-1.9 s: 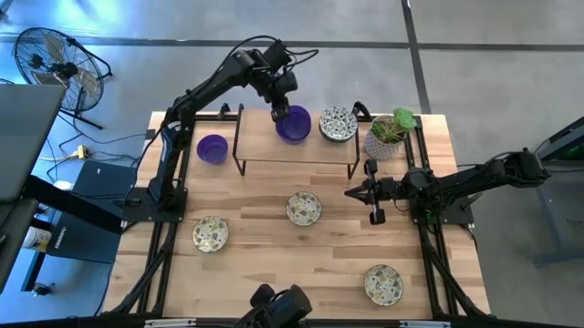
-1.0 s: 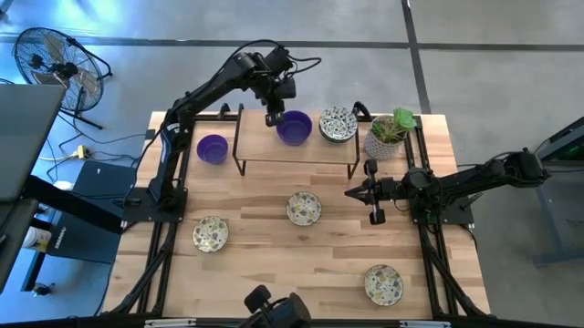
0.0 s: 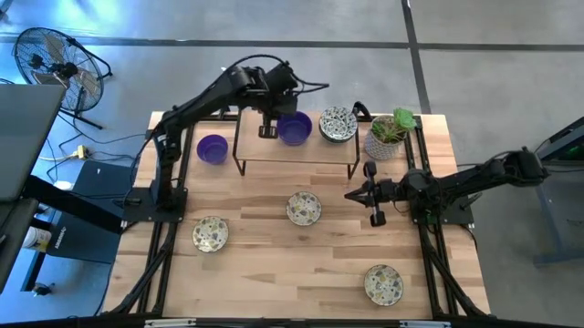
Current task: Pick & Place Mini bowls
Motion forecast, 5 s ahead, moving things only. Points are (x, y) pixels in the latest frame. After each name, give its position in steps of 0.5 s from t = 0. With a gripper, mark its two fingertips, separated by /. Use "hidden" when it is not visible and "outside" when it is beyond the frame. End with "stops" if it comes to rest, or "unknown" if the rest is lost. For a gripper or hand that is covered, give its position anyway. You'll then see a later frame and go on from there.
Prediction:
purple bowl: (213, 149) (213, 149) (213, 149) (213, 149) (213, 149) (213, 149) (213, 149) (214, 147) (214, 145) (213, 115) (236, 91)
robot's left gripper: (281, 113)/(281, 113) (295, 118)/(295, 118) (272, 140)/(272, 140) (224, 145)/(224, 145) (210, 152)/(210, 152) (211, 150)/(210, 154) (216, 152)/(215, 160) (218, 153)/(217, 161) (213, 155)/(213, 156) (207, 132)/(207, 133) (234, 109)/(234, 109)

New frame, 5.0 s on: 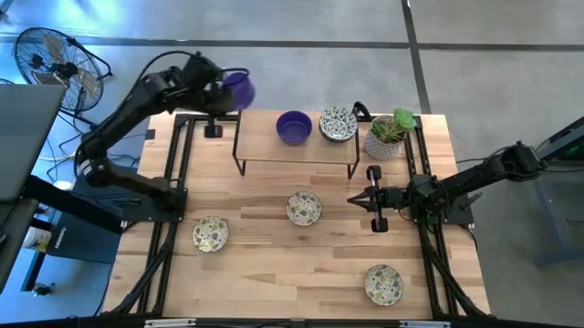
purple bowl: (236, 91) (271, 102) (299, 111) (302, 116) (296, 118) (295, 122) stops
robot's left gripper: (234, 109)/(234, 109) (282, 123)/(282, 123) (290, 129)/(290, 129) (294, 132)/(294, 132) (286, 133)/(286, 133) (286, 137)/(286, 137) (286, 134)/(284, 140) (289, 135)/(289, 135) (283, 136)/(283, 136) (287, 134)/(283, 141) (289, 124)/(289, 125)

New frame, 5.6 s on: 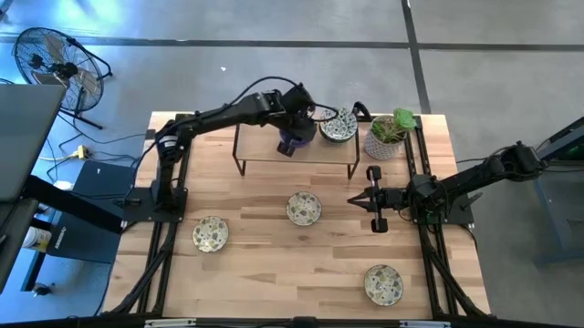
terrazzo patterned bowl: (210, 234) (210, 234) (210, 234) (210, 234) (210, 234) hidden (210, 234) (211, 234) (213, 231) (217, 227) (228, 221)
robot's left gripper: (310, 134)/(310, 134) (313, 132)/(313, 132) (305, 134)/(305, 134) (296, 171)/(296, 171) (264, 217)/(264, 217) (225, 243)/(223, 251) (220, 242)/(219, 253) (221, 242)/(222, 253) (218, 243)/(219, 250) (215, 243)/(215, 244) (224, 239)/(224, 239)

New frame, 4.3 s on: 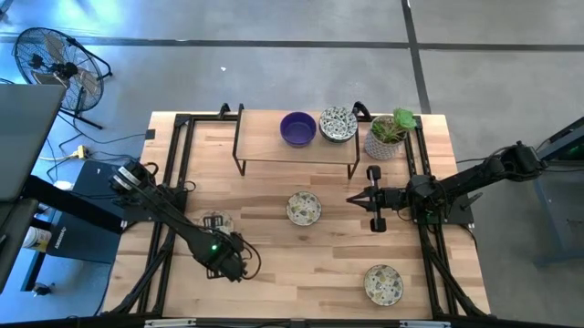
terrazzo patterned bowl: (215, 228) (222, 224) (238, 211) (254, 172) (263, 135) (265, 131) (263, 128) stops
robot's left gripper: (218, 244)/(218, 245) (221, 239)/(221, 240) (234, 229)/(234, 229) (251, 185)/(251, 185) (257, 144)/(257, 144) (259, 146)/(259, 146) (257, 139)/(257, 139) (257, 143)/(257, 143) (257, 139)/(256, 143) stops

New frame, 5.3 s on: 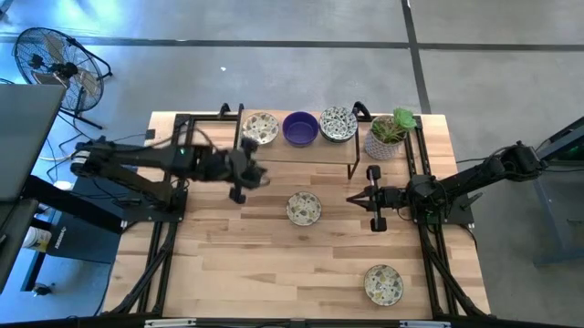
terrazzo patterned bowl: (383, 285) (383, 285) (383, 285) (383, 285) (383, 285) (383, 283) (383, 280) (374, 280) (323, 244) (297, 223) (296, 234)
robot's left gripper: (267, 167)/(267, 167) (276, 202)/(276, 202) (268, 201)/(268, 201) (268, 202)/(268, 202) (268, 203)/(268, 203) (268, 203)/(268, 203) (268, 203)/(268, 203) (267, 203)/(267, 203) (258, 200)/(258, 200) (255, 198)/(255, 198) (251, 194)/(251, 194)
robot's right gripper: (347, 200)/(347, 200) (341, 209)/(341, 209) (359, 239)/(360, 237) (380, 278)/(385, 268) (375, 311)/(380, 297) (371, 302)/(374, 295) (374, 299)/(376, 293) (368, 294)/(369, 292) (327, 261)/(327, 260) (299, 241)/(299, 240) (300, 250)/(300, 249)

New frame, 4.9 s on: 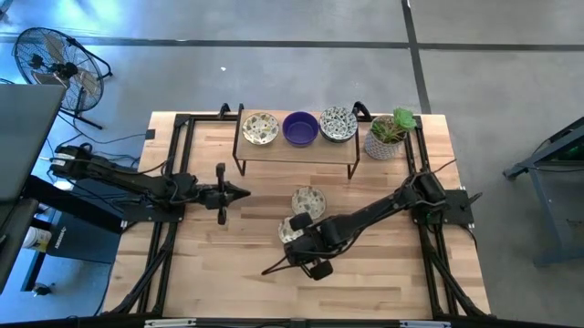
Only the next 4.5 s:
terrazzo patterned bowl: (297, 232) (293, 241) stops
robot's left gripper: (251, 194)/(251, 194) (251, 195)/(251, 195) (251, 198)/(251, 198) (250, 202)/(250, 202) (256, 210)/(256, 210) (271, 228)/(269, 231) (273, 239)/(267, 245) (279, 251)/(272, 255) (283, 253)/(276, 257) (282, 251)/(277, 254)
robot's right gripper: (301, 249)/(301, 248) (300, 258)/(299, 257) (300, 257)/(298, 253) (302, 255)/(299, 249) (307, 228)/(307, 228) (332, 206)/(332, 206) stops

